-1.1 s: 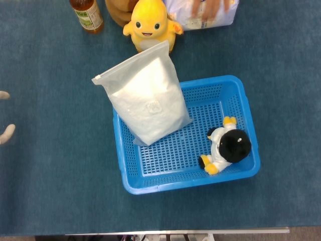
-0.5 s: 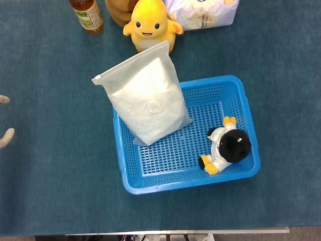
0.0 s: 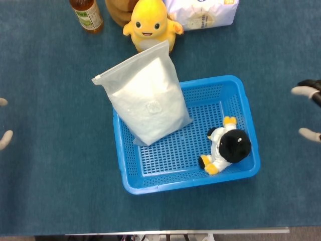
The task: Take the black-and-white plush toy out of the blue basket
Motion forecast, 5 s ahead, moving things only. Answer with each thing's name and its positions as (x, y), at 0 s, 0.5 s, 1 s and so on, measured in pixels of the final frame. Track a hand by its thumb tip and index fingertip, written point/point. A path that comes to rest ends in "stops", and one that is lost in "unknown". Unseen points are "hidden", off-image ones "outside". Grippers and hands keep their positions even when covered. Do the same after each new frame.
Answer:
black-and-white plush toy: (225, 146) (225, 146) (225, 146) (225, 146) (225, 146) (225, 146) (225, 145) (227, 137) (232, 119) (293, 96) hidden
left robot hand: (10, 133)/(7, 103) (9, 134)/(5, 104) (8, 135)/(3, 105) (8, 135)/(3, 105) (6, 136)/(1, 106) (4, 137)/(0, 107) (3, 138)/(0, 108) (3, 137)/(0, 108) (3, 136)/(0, 107) (8, 134)/(3, 106) (11, 130)/(7, 102)
right robot hand: (300, 131)/(293, 91) (275, 144)/(256, 106) (258, 156)/(231, 116) (251, 159)/(223, 123) (246, 159)/(215, 125) (244, 159)/(218, 131) (243, 158)/(226, 135) (246, 150)/(233, 128) (252, 136)/(241, 111) (312, 124)/(307, 96) outside

